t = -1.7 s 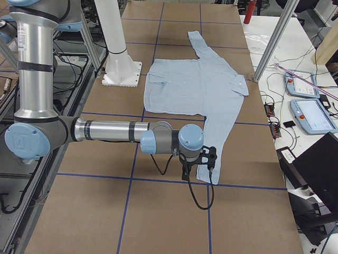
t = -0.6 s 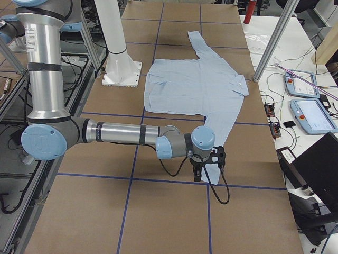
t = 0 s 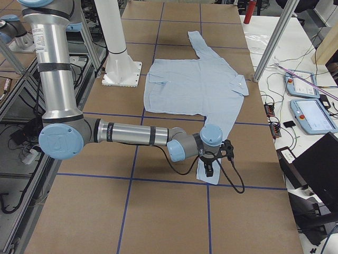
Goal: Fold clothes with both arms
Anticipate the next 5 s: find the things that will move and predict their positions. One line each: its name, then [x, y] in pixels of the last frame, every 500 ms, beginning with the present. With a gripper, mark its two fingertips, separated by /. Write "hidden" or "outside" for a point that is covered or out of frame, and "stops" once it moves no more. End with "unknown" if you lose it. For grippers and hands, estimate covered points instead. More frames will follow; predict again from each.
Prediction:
light blue shirt: [198, 93] [198, 93] [198, 93] [198, 93] [198, 93] [198, 93] [198, 92] [197, 90] [196, 85] stops
robot's right gripper: [205, 156]/[208, 173] [209, 163]/[213, 179] [203, 166]/[207, 182] [200, 169]/[203, 183] [200, 174]/[201, 182] [203, 173]/[203, 173] [211, 157]/[212, 157] [216, 110]/[216, 110] [213, 71]/[214, 71] [214, 61]/[214, 61] [209, 63]/[210, 65]

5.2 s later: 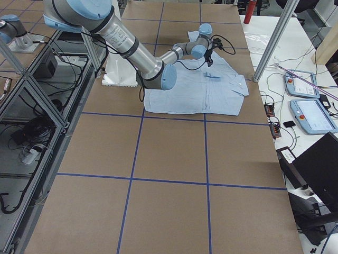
robot's left gripper: outside/[201, 3] [204, 10]/[202, 14] [203, 17]/[201, 22] [203, 18]/[201, 22] [203, 18]/[201, 22] [202, 18]/[201, 22] [202, 18]/[201, 22] [200, 19]/[199, 24] [191, 28]/[192, 32] [188, 29]/[190, 33] [187, 29]/[189, 33]
robot's right gripper: [207, 62]/[209, 67] [205, 58]/[208, 66] [207, 68]/[209, 76] [208, 71]/[209, 80] [206, 70]/[207, 78] [205, 62]/[207, 70] [206, 52]/[207, 61] [205, 46]/[206, 55] [210, 52]/[210, 60] [212, 60]/[213, 69] [212, 61]/[213, 71]

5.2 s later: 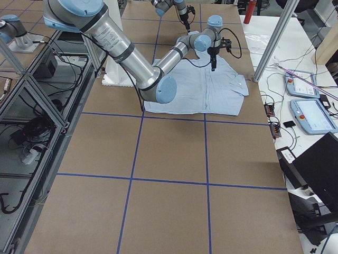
robot's left gripper: [187, 30]/[189, 33] [188, 30]/[189, 33] [187, 31]/[189, 34] [188, 32]/[189, 34] [188, 32]/[189, 34] [189, 33]/[189, 33] [192, 32]/[192, 32] [201, 37]/[201, 37] [207, 50]/[207, 50] [212, 56]/[212, 56] [213, 61]/[213, 61]
robot's right gripper: [212, 62]/[213, 71] [211, 62]/[213, 72] [211, 64]/[212, 73] [211, 64]/[212, 73] [211, 64]/[212, 74] [211, 65]/[212, 74] [207, 74]/[208, 84] [204, 96]/[207, 107] [200, 118]/[204, 130] [199, 122]/[203, 135] [199, 123]/[203, 135]

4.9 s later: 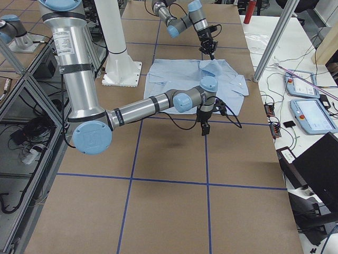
robot's left gripper: [213, 60]/[213, 60] [211, 68]/[211, 68] [202, 82]/[202, 81] [191, 85]/[198, 84] [189, 82]/[196, 81] [180, 64]/[185, 64] [176, 52]/[179, 52] stops
robot's right gripper: [199, 122]/[203, 135] [199, 124]/[203, 136] [199, 124]/[203, 136] [199, 122]/[204, 134] [198, 118]/[201, 131] [186, 113]/[187, 126] [167, 106]/[166, 118] [157, 104]/[155, 115] [153, 104]/[151, 114] [152, 107]/[151, 114] [151, 112]/[151, 112]

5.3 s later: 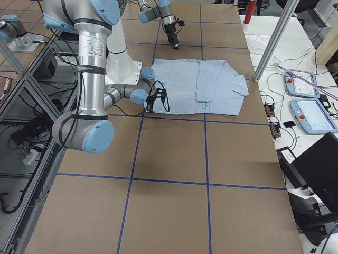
light blue shirt: [195, 88] [195, 88] [195, 87] [195, 87] [195, 87] [195, 87] [196, 87] [198, 87] [200, 86] [205, 86] [209, 85]
robot's left gripper: [174, 50]/[177, 51] [163, 52]/[166, 55] [156, 56]/[158, 61] [156, 60]/[157, 64] [156, 60]/[157, 63] [156, 61]/[157, 63] [157, 62]/[157, 62] [160, 57]/[160, 57] [169, 51]/[169, 51] [175, 47]/[175, 47] [186, 45]/[186, 45]
robot's right gripper: [151, 112]/[151, 112] [153, 108]/[153, 108] [154, 107]/[154, 107] [154, 108]/[154, 108] [154, 108]/[154, 108] [154, 108]/[154, 108] [156, 108]/[156, 108] [161, 105]/[161, 105] [169, 98]/[169, 99] [182, 96]/[181, 96] [198, 90]/[198, 90]

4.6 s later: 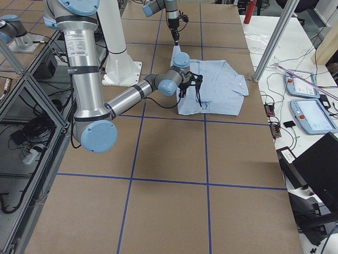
light blue shirt: [206, 86] [210, 85] [213, 85] [215, 86] [217, 86] stops
robot's left gripper: [177, 46]/[177, 46] [190, 46]/[190, 46] [203, 47]/[203, 47] [212, 52]/[212, 52] [216, 51]/[216, 51] [219, 53]/[219, 53] [219, 52]/[219, 52] [219, 52]/[220, 53] [217, 49]/[224, 51] stops
robot's right gripper: [185, 95]/[185, 95] [202, 90]/[202, 90] [217, 94]/[217, 94] [225, 94]/[225, 94] [230, 94]/[230, 94] [233, 98]/[233, 98] [235, 99]/[235, 99] [235, 99]/[234, 102] [232, 96]/[229, 107] [212, 99]/[209, 111] [199, 106]/[197, 116]

